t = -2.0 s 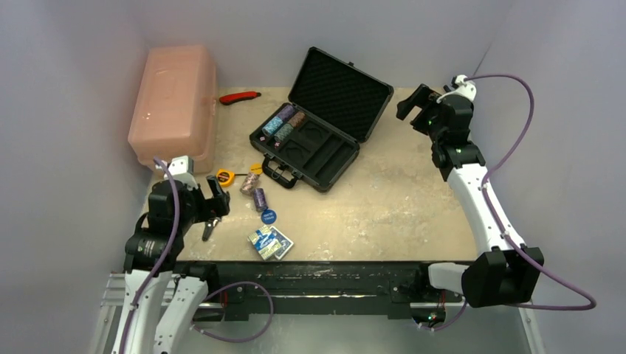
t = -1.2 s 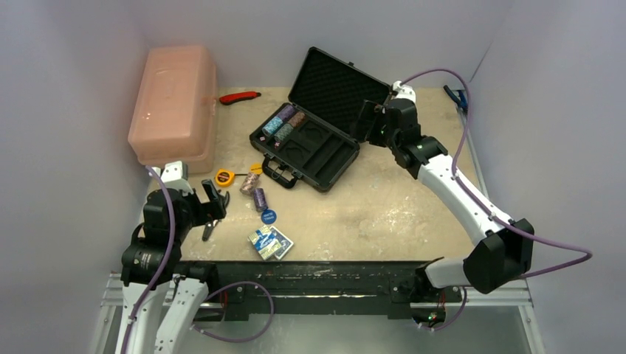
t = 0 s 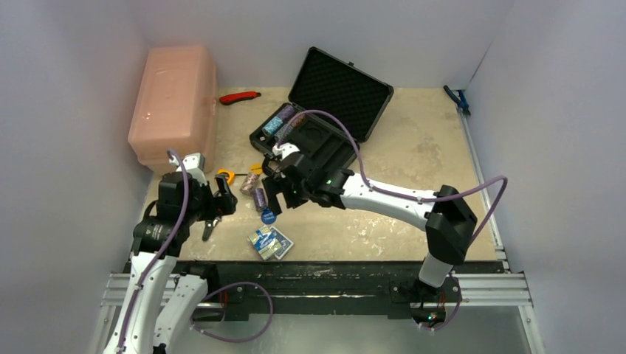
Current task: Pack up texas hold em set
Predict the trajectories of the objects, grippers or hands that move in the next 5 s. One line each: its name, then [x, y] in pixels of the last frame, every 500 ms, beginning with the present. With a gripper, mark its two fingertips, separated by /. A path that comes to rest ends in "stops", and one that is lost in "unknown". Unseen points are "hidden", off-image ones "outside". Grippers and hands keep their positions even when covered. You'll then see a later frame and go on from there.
purple poker chip stack: [259, 199] [259, 199] hidden hidden [259, 199] hidden hidden [261, 199] [258, 187] hidden hidden
robot's left gripper: [209, 205]/[236, 200] [186, 210]/[215, 200] [184, 211]/[213, 200] stops
robot's right gripper: [269, 208]/[293, 196] [259, 237]/[281, 218] [256, 227]/[279, 210] [254, 203]/[274, 193] [251, 200]/[267, 192] [253, 203]/[264, 197] [254, 203]/[264, 198] [254, 200]/[265, 195] [251, 182]/[262, 178] [257, 171]/[268, 168] [275, 150]/[288, 149]

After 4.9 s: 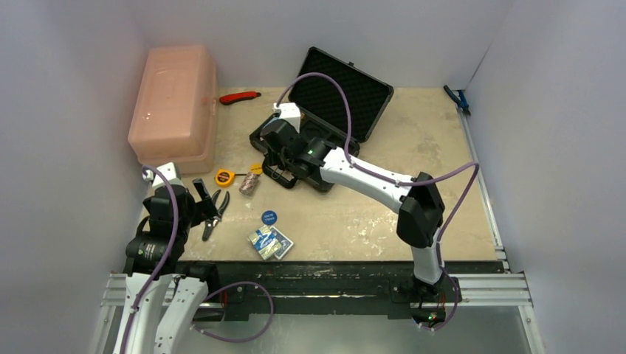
purple poker chip stack: hidden [305, 144] [323, 144] [337, 148] [338, 154] [338, 155] [339, 154] [340, 154] [341, 154] hidden hidden
robot's right gripper: [273, 153]/[285, 151] [301, 135]/[313, 137] [320, 135]/[331, 140] [336, 142]/[346, 147] [337, 149]/[346, 155] [338, 149]/[347, 155] [338, 149]/[347, 155] [330, 140]/[351, 153] [328, 145]/[347, 151] [330, 154]/[334, 155] [330, 158]/[336, 159]

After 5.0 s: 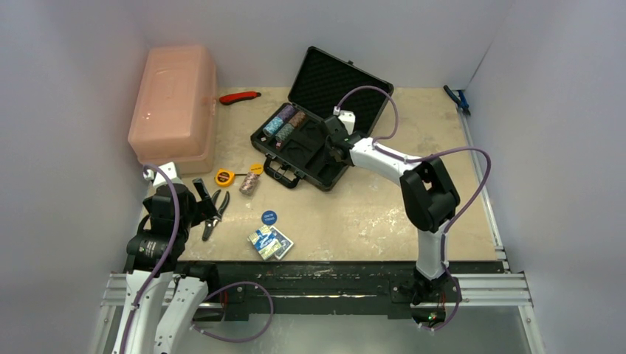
robot's left gripper: [179, 214]/[209, 202] [179, 214]/[208, 202] [179, 215]/[208, 203] [179, 215]/[209, 204] [185, 210]/[215, 201] [200, 200]/[230, 196] [212, 185]/[240, 184] [221, 177]/[246, 178] [235, 180]/[255, 185] [241, 183]/[255, 188] [244, 185]/[251, 187]
robot's right gripper: [330, 158]/[336, 159] [330, 158]/[339, 159] [330, 157]/[339, 157] [325, 155]/[339, 155] [323, 135]/[348, 137] [336, 148]/[362, 151] [345, 159]/[370, 161] stops

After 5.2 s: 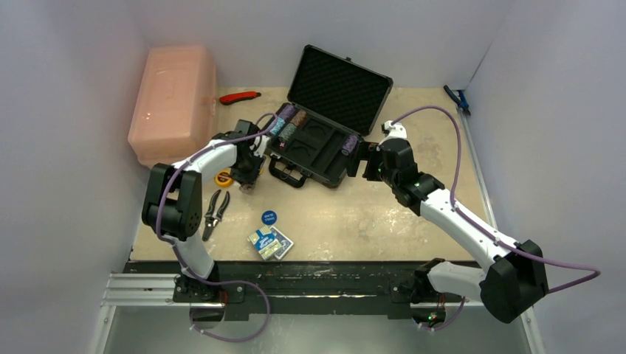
red and white poker chip stack: [249, 183] [261, 190] [280, 202] [291, 207] hidden hidden hidden hidden hidden hidden hidden
robot's left gripper: [246, 185]/[253, 187] [257, 190]/[265, 192] [280, 205]/[287, 208] [291, 209]/[298, 211] [287, 212]/[300, 217] [289, 211]/[304, 216] [291, 210]/[301, 214] [292, 209]/[301, 213] [292, 206]/[301, 210] [305, 185]/[314, 189] [316, 175]/[325, 179]
robot's right gripper: [346, 163]/[372, 165] [346, 163]/[372, 165] [346, 162]/[372, 165] [346, 164]/[371, 166] [346, 165]/[371, 167] [345, 166]/[371, 169] [344, 168]/[370, 170] [344, 169]/[370, 171] [346, 168]/[371, 171] [355, 163]/[381, 168] [361, 162]/[389, 168]

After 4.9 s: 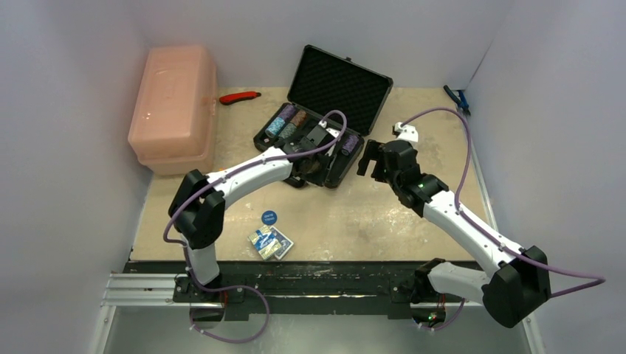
robot's left gripper: [313, 178]/[322, 182] [321, 172]/[330, 176] [329, 166]/[338, 169] [331, 166]/[340, 170] [330, 165]/[341, 171] [327, 163]/[342, 170] [307, 148]/[332, 158] [273, 152]/[302, 161] [237, 160]/[268, 171] [225, 167]/[257, 177] [226, 167]/[258, 177]
robot's right gripper: [360, 162]/[387, 168] [362, 161]/[389, 167] [365, 161]/[392, 168] [364, 161]/[391, 168] [363, 161]/[391, 168] [363, 161]/[391, 168] [362, 161]/[389, 167] [351, 162]/[377, 164] [334, 167]/[359, 167] [315, 175]/[340, 175] [314, 176]/[337, 178]

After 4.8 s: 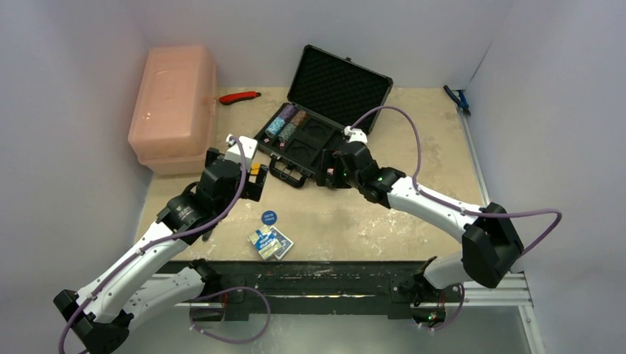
robot's left gripper: [226, 167]/[258, 177] [227, 167]/[258, 178] [228, 168]/[259, 178] [228, 168]/[259, 178] [228, 168]/[259, 179] [228, 168]/[259, 179] [230, 168]/[261, 179] [237, 171]/[266, 183] [239, 166]/[267, 176] [227, 155]/[255, 160] [235, 151]/[260, 154]
robot's right gripper: [315, 176]/[339, 177] [308, 174]/[330, 175] [307, 176]/[329, 178] [308, 172]/[331, 175] [313, 169]/[336, 172] [315, 166]/[338, 170] [315, 167]/[339, 170] [323, 154]/[348, 156] [340, 152]/[367, 154] [347, 157]/[375, 160] [348, 157]/[376, 160]

